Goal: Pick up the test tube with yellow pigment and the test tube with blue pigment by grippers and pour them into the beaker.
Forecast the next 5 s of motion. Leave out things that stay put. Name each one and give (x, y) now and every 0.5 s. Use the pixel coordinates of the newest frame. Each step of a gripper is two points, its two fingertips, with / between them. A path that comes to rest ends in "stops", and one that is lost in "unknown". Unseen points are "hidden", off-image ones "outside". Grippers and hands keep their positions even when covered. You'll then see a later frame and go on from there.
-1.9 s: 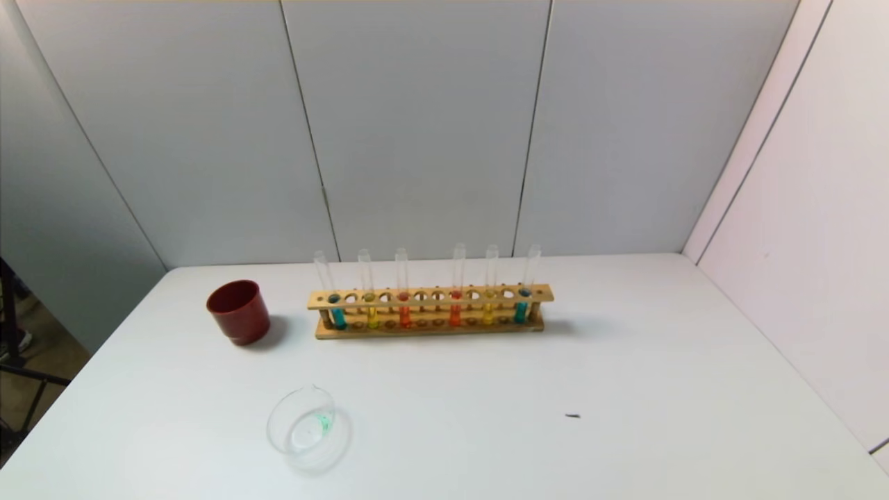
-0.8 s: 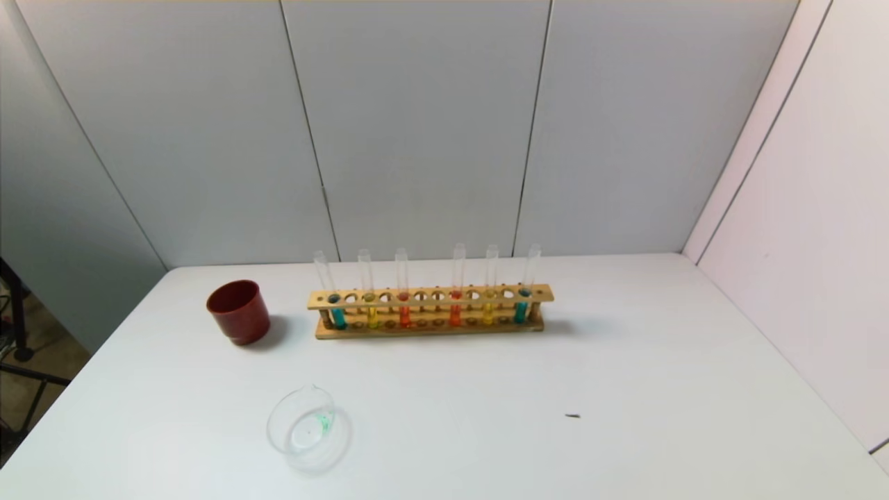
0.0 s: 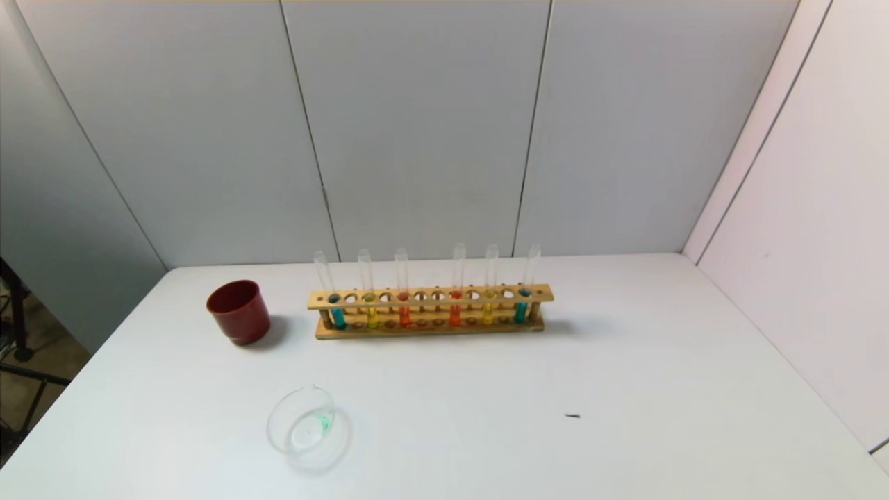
robot's left gripper: outside (17, 355)/(115, 378) (134, 287)/(211, 301) (226, 268)/(295, 276) (273, 271)/(334, 277) (290, 272)/(347, 276) (299, 268)/(354, 271) (313, 269)/(345, 270) (323, 269)/(332, 270) (324, 268)/(332, 268) (320, 259)/(329, 260)

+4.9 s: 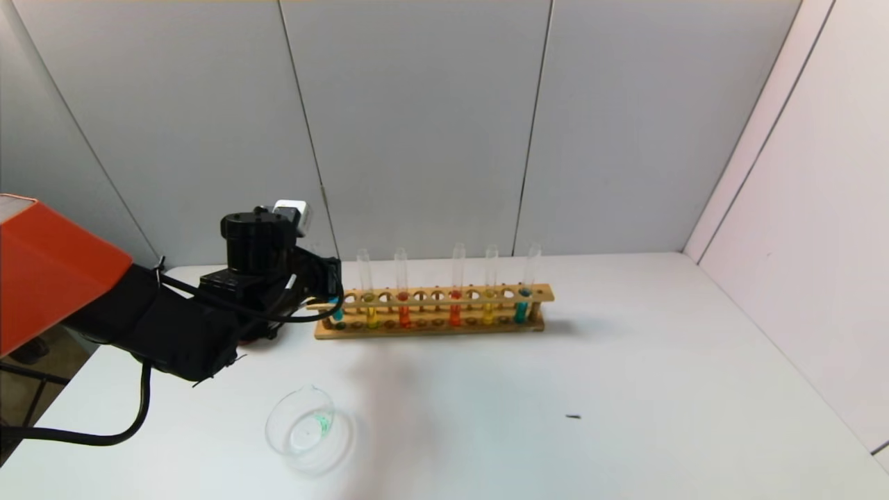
test tube with blue pigment: (328, 281) (323, 261) (313, 236) (280, 241) (233, 265) (191, 317) (151, 379) (150, 415) (161, 442) (185, 447) (199, 450)
robot's left gripper: (320, 261)/(330, 262) (316, 239)/(325, 240) (310, 211)/(320, 211) (290, 199)/(301, 199) (243, 223)/(256, 224) (192, 280)/(205, 284) (174, 340)/(186, 349) (177, 388)/(187, 398) (202, 407)/(210, 418) (224, 413)/(229, 424) (235, 419)/(240, 430)

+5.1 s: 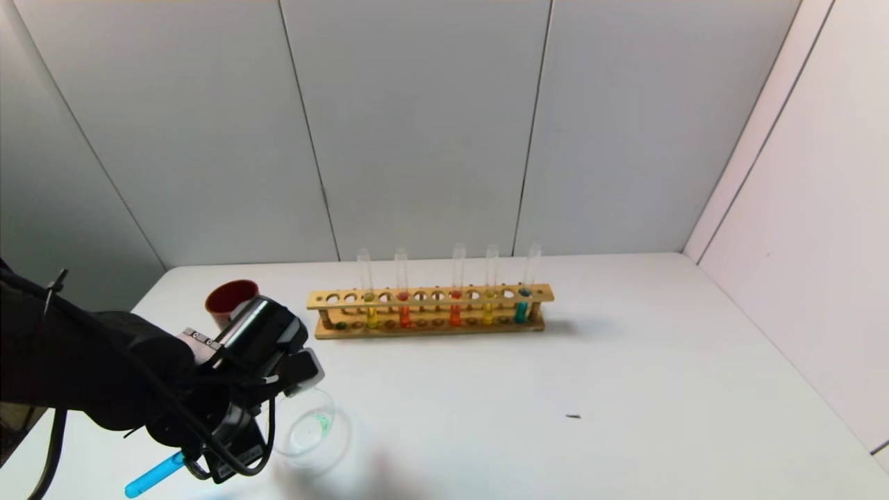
test tube with blue pigment: (203, 451) (200, 453) (200, 443) (197, 438) (188, 438) (191, 432) (194, 427) (198, 424) (208, 422) stops
robot's left gripper: (239, 419)/(243, 430) (237, 429)/(240, 441) (239, 422)/(242, 435) (238, 419)/(239, 432) (225, 425)/(226, 438) (230, 417)/(230, 430) (231, 413)/(230, 427) (235, 414)/(234, 428) (243, 416)/(242, 429) stops

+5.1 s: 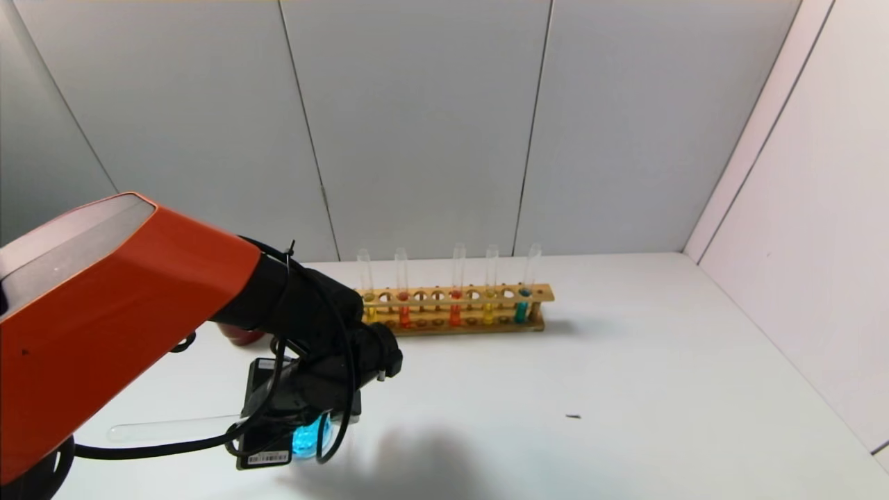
test tube with blue pigment: (215, 425) (207, 428) (196, 392) (195, 317) (207, 249) (222, 230) (226, 244) (230, 265) (234, 281) (242, 286) (242, 287)
robot's left gripper: (247, 419)/(245, 433) (245, 410)/(249, 422) (234, 358)/(243, 367) (218, 279)/(231, 284) (214, 216)/(226, 217) (228, 199)/(238, 200) (230, 219)/(240, 219) (233, 240)/(243, 240) (231, 255)/(242, 256) (208, 255)/(256, 257) (227, 264)/(292, 267)

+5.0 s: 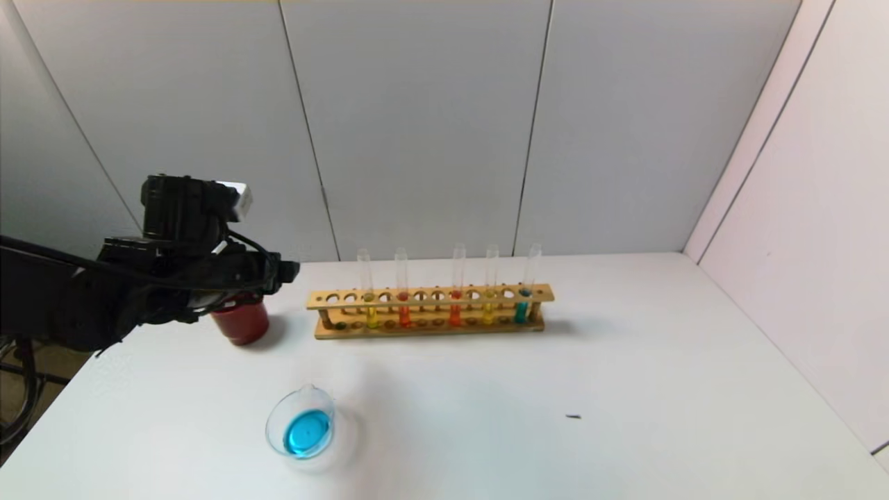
test tube with yellow pigment: (368, 289) (368, 289) (368, 289) (368, 289) (368, 289) (368, 289) (368, 289) (368, 286) (368, 281) (368, 277) (366, 264)
robot's left gripper: (227, 264)/(292, 267) (270, 273)/(339, 276) (310, 277)/(376, 282) (332, 273)/(393, 277) (339, 266)/(396, 270) (343, 265)/(393, 268) (356, 269)/(367, 270) (356, 270)/(365, 271) (358, 269)/(367, 270) (358, 263)/(367, 264) (356, 240)/(366, 241)

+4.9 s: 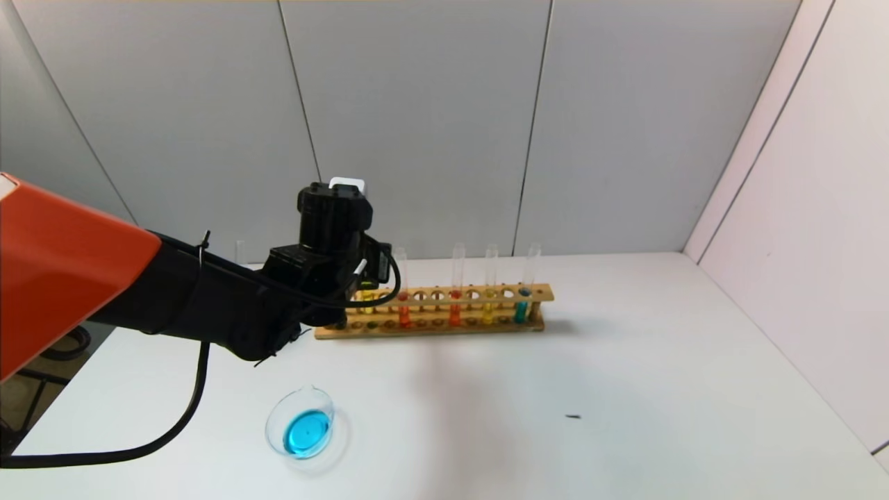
test tube with yellow pigment: (367, 268) (365, 255) (360, 240) (311, 269) (263, 298) (202, 350) (177, 394) (177, 415) (180, 430) (194, 438) (213, 444)
robot's left gripper: (356, 245)/(365, 246) (357, 229)/(366, 230) (358, 212)/(367, 212) (338, 213)/(349, 214) (275, 248)/(287, 250) (201, 308)/(214, 312) (187, 358)/(199, 365) (204, 374)/(214, 383) (217, 384)/(223, 394) (219, 398)/(223, 409) (250, 408)/(253, 419)

